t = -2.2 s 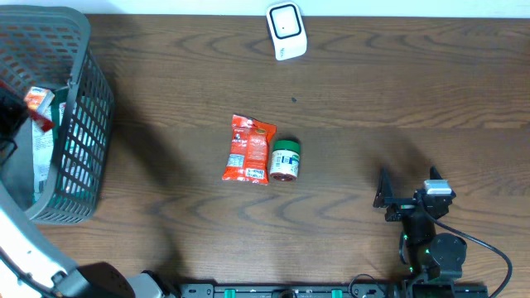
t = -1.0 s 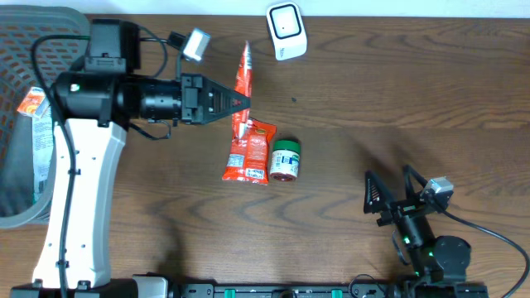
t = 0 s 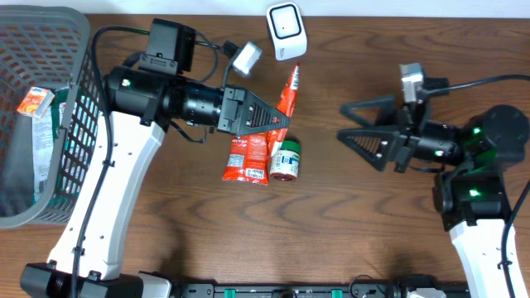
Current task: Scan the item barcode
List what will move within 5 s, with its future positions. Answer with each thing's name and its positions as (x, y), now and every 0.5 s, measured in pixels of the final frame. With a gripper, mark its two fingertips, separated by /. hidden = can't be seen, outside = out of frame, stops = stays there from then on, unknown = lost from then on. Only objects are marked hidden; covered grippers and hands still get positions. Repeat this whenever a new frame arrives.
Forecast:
red stick sachet: (284, 110) (292, 118) (301, 127) (316, 127) (341, 137) (345, 147) (335, 149) (335, 147) (336, 148) (341, 149) (345, 150)
robot's left gripper: (294, 120)/(295, 121) (306, 130)/(306, 130) (310, 131)/(310, 132) (285, 102)/(299, 109) (246, 92)/(266, 95) (221, 95)/(243, 96) stops
robot's right gripper: (337, 133)/(338, 111) (307, 126)/(310, 107) (302, 111)/(303, 107) (309, 108)/(309, 108) (347, 133)/(347, 133) (339, 142)/(339, 142) (323, 141)/(337, 141) (330, 140)/(330, 140) (334, 135)/(334, 135) (335, 148)/(335, 148) (344, 132)/(344, 132)

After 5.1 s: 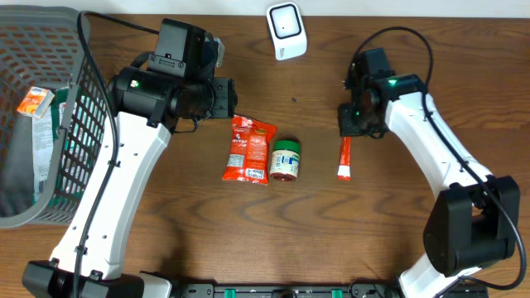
red stick sachet: (346, 151) (347, 151) (347, 152) (347, 154) (345, 154) (343, 153) (342, 152) (341, 153) (341, 156) (341, 156) (332, 156)
robot's left gripper: (217, 95)/(240, 96) (217, 95)/(240, 96) (217, 95)/(240, 96) (217, 95)/(240, 96) (217, 95)/(240, 96) (217, 95)/(240, 96) (218, 95)/(240, 96) (217, 95)/(240, 96) (196, 91)/(220, 92) (185, 91)/(210, 92) (181, 92)/(205, 92)
robot's right gripper: (349, 128)/(349, 128) (349, 140)/(349, 140) (347, 148)/(347, 148) (347, 134)/(347, 134) (348, 140)/(348, 140) (351, 134)/(354, 134) (349, 158)/(349, 158) (344, 160)/(345, 160) (342, 155)/(345, 155) (344, 152)/(348, 152) (335, 156)/(338, 156)

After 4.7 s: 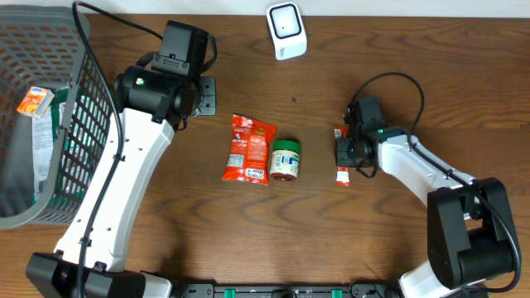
red stick sachet: (341, 156) (326, 156) (305, 164) (315, 158) stops
robot's left gripper: (186, 92)/(210, 93) (176, 92)/(201, 91) (177, 92)/(201, 91) (177, 92)/(201, 91) (172, 97)/(203, 95) (77, 59)/(112, 44) outside/(9, 77) (26, 120)/(55, 96) (60, 115)/(91, 99) (63, 120)/(95, 107) (72, 119)/(82, 114)
robot's right gripper: (344, 156)/(347, 156) (325, 157)/(327, 157) (307, 161)/(309, 161) (316, 153)/(320, 153) (325, 139)/(350, 141) (355, 130)/(392, 138) stops

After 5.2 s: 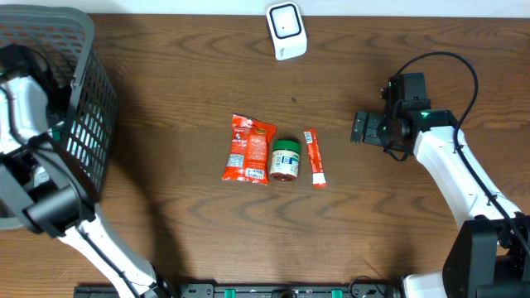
mint green wipes pack: hidden hidden hidden hidden hidden (81, 86) (167, 79) (243, 85) (279, 102) (288, 106) (304, 117)
robot's left gripper: (61, 117)/(69, 113) outside/(27, 64) (39, 124)/(75, 106) (72, 134)/(83, 128) (53, 122)/(57, 119) (12, 67)/(18, 63) (156, 72)/(161, 70) (247, 92)/(251, 92) (281, 109)/(286, 109) (286, 111)/(293, 112) (264, 90)/(289, 92)
robot's right gripper: (355, 130)/(392, 138) (355, 130)/(392, 138) (355, 130)/(392, 138) (355, 130)/(392, 138) (355, 130)/(392, 138) (355, 130)/(392, 138) (346, 129)/(381, 137) (336, 108)/(341, 108) (300, 116)/(301, 108) (291, 109)/(292, 107) (305, 117)/(305, 117)

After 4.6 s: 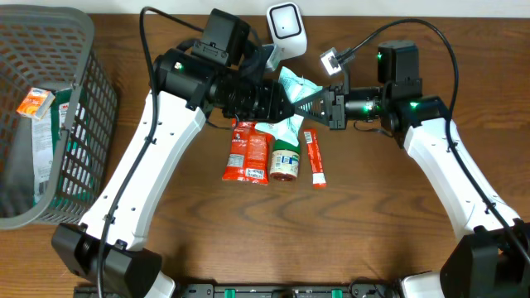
mint green wipes pack: (289, 106) (307, 120) (352, 142) (344, 154) stops
robot's left gripper: (282, 107)/(298, 108) (253, 88)/(279, 88) (241, 91)/(267, 91) (241, 92)/(267, 92) (236, 92)/(263, 92) (233, 99)/(260, 99) (233, 100)/(259, 100) (226, 99)/(253, 99) (223, 98)/(250, 99) (214, 99)/(243, 100) (211, 101)/(239, 102)
robot's right gripper: (293, 106)/(293, 106) (317, 121)/(317, 121) (356, 141)/(357, 141) (351, 153)/(364, 145) (358, 139)/(372, 136) (350, 162)/(358, 162) (367, 169)/(375, 169) (350, 141)/(356, 141) (347, 155)/(357, 155) (345, 154)/(364, 156) (345, 158)/(360, 159)

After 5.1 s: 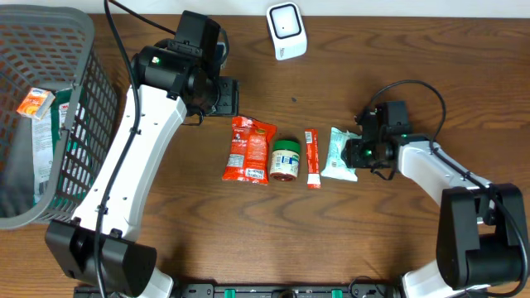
mint green wipes pack: (341, 155) (326, 151) stops
robot's left gripper: (210, 100)/(239, 101) (209, 95)/(237, 96) (185, 84)/(220, 84) (58, 57)/(98, 40) outside/(25, 55) outside/(31, 69) (13, 102)/(45, 95) (7, 93)/(40, 89) (17, 102)/(49, 98) (27, 103)/(44, 100) (12, 89)/(41, 83)
robot's right gripper: (342, 156)/(357, 156) (326, 154)/(345, 152) (332, 138)/(366, 137) stops

